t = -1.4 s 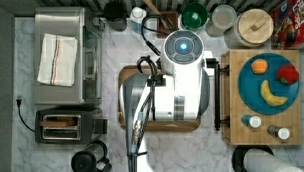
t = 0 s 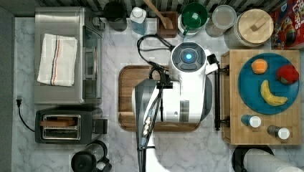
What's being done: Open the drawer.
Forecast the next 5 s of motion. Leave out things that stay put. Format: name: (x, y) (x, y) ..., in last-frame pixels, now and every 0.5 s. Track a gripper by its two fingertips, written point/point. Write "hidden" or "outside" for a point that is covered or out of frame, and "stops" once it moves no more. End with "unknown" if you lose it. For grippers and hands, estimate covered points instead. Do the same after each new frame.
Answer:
robot gripper: (181, 76)/(182, 82) (194, 82)/(196, 87) (207, 88)/(210, 92) (220, 93)/(224, 97) (224, 99)/(228, 102) (224, 102)/(228, 105) (222, 102)/(226, 105) (221, 102)/(225, 105) (220, 103)/(223, 105) (218, 100)/(222, 102) (217, 95)/(221, 97)

